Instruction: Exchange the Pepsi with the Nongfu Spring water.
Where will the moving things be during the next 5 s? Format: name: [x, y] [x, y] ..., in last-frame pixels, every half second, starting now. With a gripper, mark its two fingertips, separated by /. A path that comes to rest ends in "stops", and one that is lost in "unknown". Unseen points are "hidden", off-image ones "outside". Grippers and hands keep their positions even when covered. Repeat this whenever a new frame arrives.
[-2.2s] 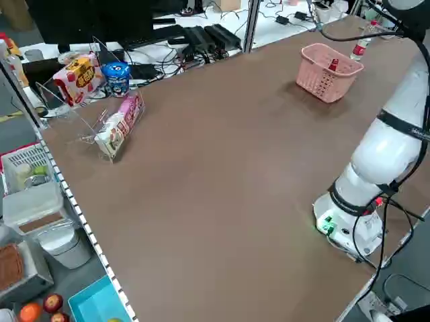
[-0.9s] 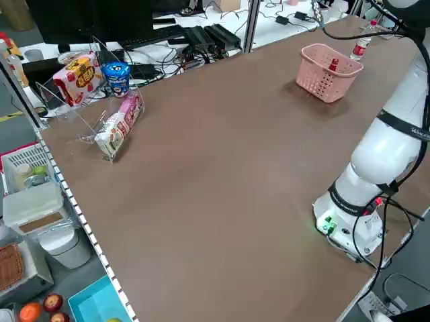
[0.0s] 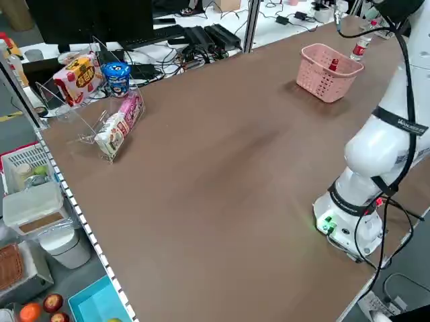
red cola bottle: [328, 76] [328, 76] [328, 76] [328, 76] [328, 76] [328, 76] [328, 76] [328, 76] [328, 57] [328, 37] [295, 38]
left gripper: outside outside outside [331, 58]/[340, 57] [330, 62]/[339, 60] [330, 64]/[338, 63] [330, 65]/[337, 64] [330, 66]/[337, 65] [330, 43]/[337, 42] [331, 19]/[338, 19] [295, 19]/[303, 18]

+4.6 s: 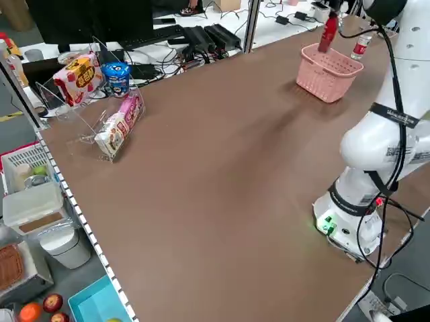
red cola bottle: [328, 34] [287, 39] [261, 55] [245, 79] [229, 103] [225, 109] stops
clear water bottle with red cap: [363, 42] [359, 37] [356, 36] [354, 37] [352, 38] [343, 51] [333, 64] [331, 68] stops
left gripper: [331, 15]/[338, 15] [286, 20]/[294, 19] [259, 37]/[267, 36] [242, 62]/[251, 60] [226, 88]/[234, 85] [221, 95]/[231, 91] [219, 93]/[233, 87] [218, 66]/[236, 60] outside outside outside
right gripper: [370, 23]/[378, 25] [365, 18]/[372, 20] [362, 16]/[369, 18] [360, 17]/[367, 19] [358, 19]/[365, 21] [349, 33]/[354, 35] [339, 47]/[343, 50] [335, 52]/[339, 56] outside outside outside

